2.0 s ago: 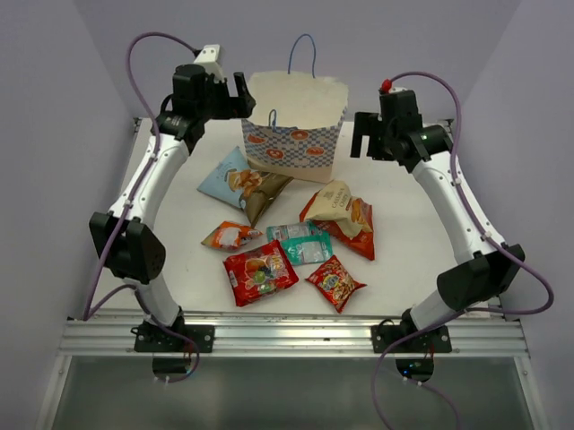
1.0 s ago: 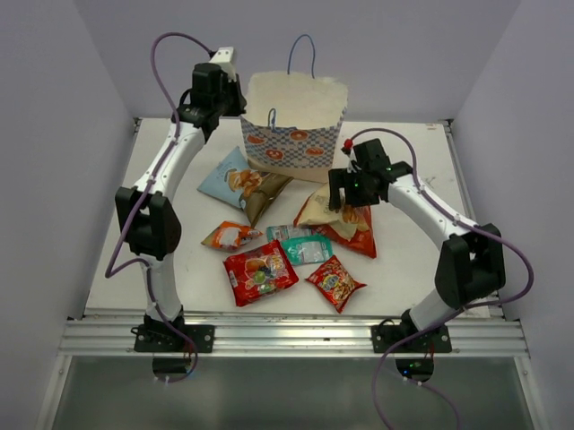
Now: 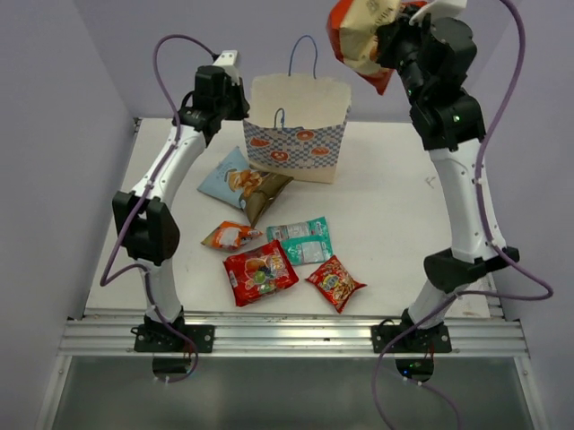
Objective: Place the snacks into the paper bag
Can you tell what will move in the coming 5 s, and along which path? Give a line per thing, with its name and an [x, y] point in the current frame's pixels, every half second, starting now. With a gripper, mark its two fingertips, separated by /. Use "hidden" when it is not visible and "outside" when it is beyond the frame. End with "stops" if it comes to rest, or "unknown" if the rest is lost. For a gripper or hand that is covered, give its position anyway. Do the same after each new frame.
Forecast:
cream and red chip bag: [370, 38] [301, 104] [294, 144] [294, 145] [294, 144] [295, 140] hidden hidden hidden hidden [283, 143]
light blue and brown chip bag: [244, 185] [244, 185] [244, 185] [244, 185] [243, 186] [243, 183] [256, 186] [275, 151] [290, 99] [295, 90] [288, 102]
robot's right gripper: [380, 29]/[380, 29] [304, 80]/[325, 86] [262, 144]/[288, 124] [244, 208]/[261, 186] [248, 204]/[264, 186] [264, 194]/[268, 191] [269, 196]/[269, 196] [294, 130]/[295, 130] [333, 42]/[333, 42] [311, 87]/[311, 87] [283, 105]/[310, 99]

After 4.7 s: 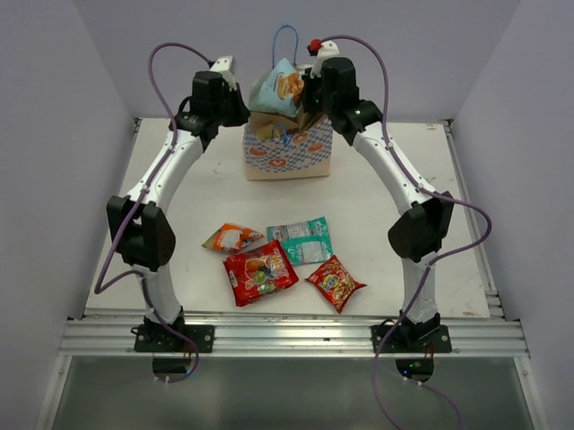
light blue and brown chip bag: [287, 95] [288, 108] [289, 114] [288, 114] [288, 114] [288, 114] [288, 114] [289, 116] [291, 120] stops
large red candy bag: [260, 272] [260, 272] [260, 272] [260, 272] [260, 273] [262, 254] [261, 144] [269, 85] [282, 105] stops
robot's right gripper: [301, 96]/[301, 96] [291, 92]/[324, 83] [302, 208]/[326, 187] [283, 265]/[298, 244] [277, 284]/[290, 266] [288, 266]/[289, 264] [312, 119]/[315, 117] [295, 101]/[296, 100] [291, 95]/[323, 80] [301, 190]/[328, 168] [289, 240]/[309, 221]

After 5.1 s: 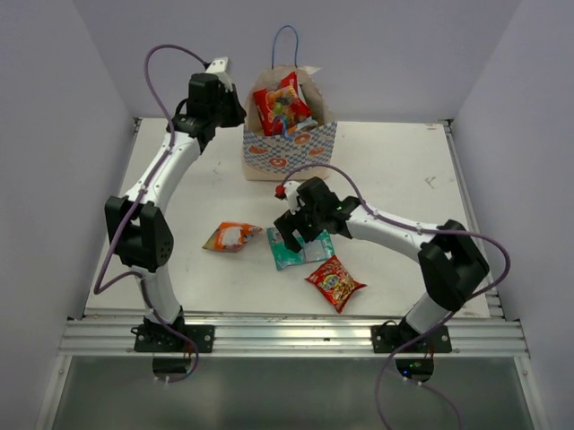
large red candy bag: [281, 107] [280, 107] [276, 108] [271, 121] stops
teal snack packet: [300, 244] [305, 244] [313, 129] [259, 110] hidden hidden hidden hidden hidden hidden hidden
orange snack packet: [231, 236] [231, 236] [231, 236] [231, 236] [231, 236] [231, 236] [231, 238] [234, 242] [240, 202] [257, 150] [282, 120]
robot's right gripper: [286, 247]/[305, 228] [295, 239]/[296, 238] [317, 137]/[317, 137] [264, 103]/[265, 103] [259, 107]/[291, 89] [211, 206]/[228, 173] [218, 247]/[232, 220] [234, 249]/[237, 244] [256, 228]/[257, 227] [303, 70]/[303, 70] [280, 124]/[300, 113]

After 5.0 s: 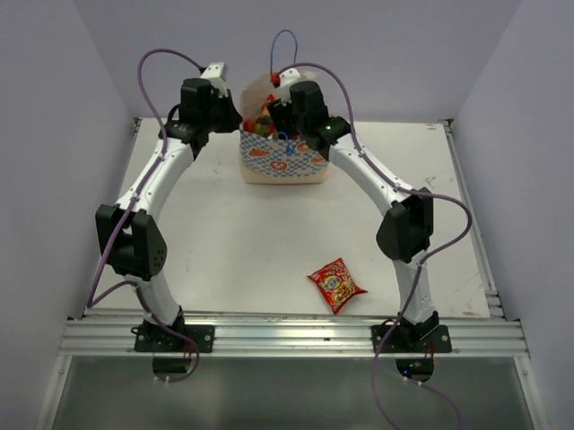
small red snack packet: [337, 285] [337, 285] [337, 289] [332, 258] [320, 171] [294, 103] [311, 119] stops
robot's right gripper: [280, 122]/[302, 111] [315, 186]/[339, 170] [319, 272]/[338, 261] [326, 276]/[330, 274] [322, 204]/[322, 204] [295, 82]/[295, 82] [285, 85]/[317, 75] [312, 84]/[344, 75] [319, 97]/[348, 90] [316, 101]/[343, 94] [310, 101]/[337, 94]

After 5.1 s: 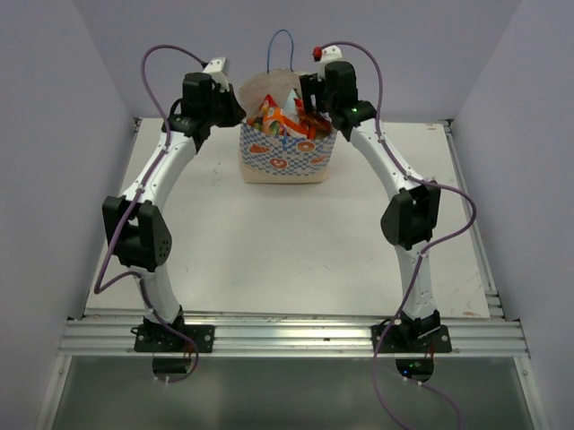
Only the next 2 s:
checkered paper bag: [286, 127] [286, 127] [287, 128] [286, 142] [286, 185]
light blue and brown chip bag: [294, 121] [294, 121] [295, 122] [297, 134] [299, 174]
large red candy bag: [268, 123] [268, 123] [268, 124] [268, 137] [268, 178]
orange snack packet: [284, 123] [284, 123] [285, 125] [284, 142] [284, 186]
small red snack packet: [312, 118] [312, 118] [315, 116] [317, 129] [319, 171]
robot's left gripper: [246, 113]/[246, 113] [245, 113]/[245, 113] [245, 112]/[245, 112] [242, 125]/[242, 125] [244, 159]/[244, 159]
robot's right gripper: [308, 99]/[335, 92] [308, 98]/[336, 91] [328, 106]/[328, 106] [327, 118]/[327, 118] [330, 163]/[331, 163]

